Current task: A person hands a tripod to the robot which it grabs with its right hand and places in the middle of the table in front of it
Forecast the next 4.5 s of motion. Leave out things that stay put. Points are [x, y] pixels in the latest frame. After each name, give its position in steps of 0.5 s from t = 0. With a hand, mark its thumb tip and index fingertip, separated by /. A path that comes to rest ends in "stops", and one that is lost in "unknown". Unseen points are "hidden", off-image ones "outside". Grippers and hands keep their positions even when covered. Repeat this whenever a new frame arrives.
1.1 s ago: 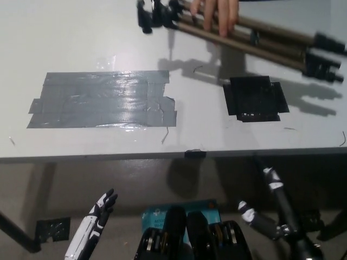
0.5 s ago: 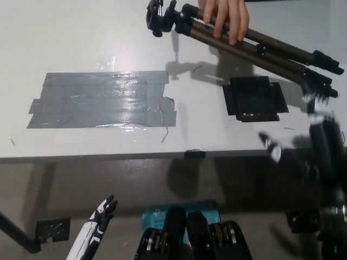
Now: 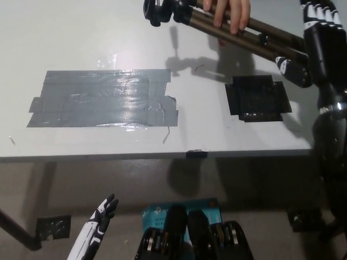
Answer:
folded bronze and black tripod: [248, 36] [247, 34] [241, 34] [244, 39] [249, 47] [239, 48] [259, 83] [273, 91] [271, 93] [271, 93]
right robot hand: [277, 59]/[300, 0] [258, 74]/[264, 8] [247, 62]/[247, 8] [251, 56]/[252, 17] [252, 63]/[253, 29] [241, 64]/[237, 24] [259, 100]/[253, 60] [274, 110]/[274, 66] [265, 95]/[272, 35] [266, 89]/[278, 11]
human hand: [222, 45]/[234, 33] [221, 43]/[233, 31] [221, 49]/[234, 37] [227, 56]/[236, 46] [232, 62]/[235, 55] outside outside outside outside outside

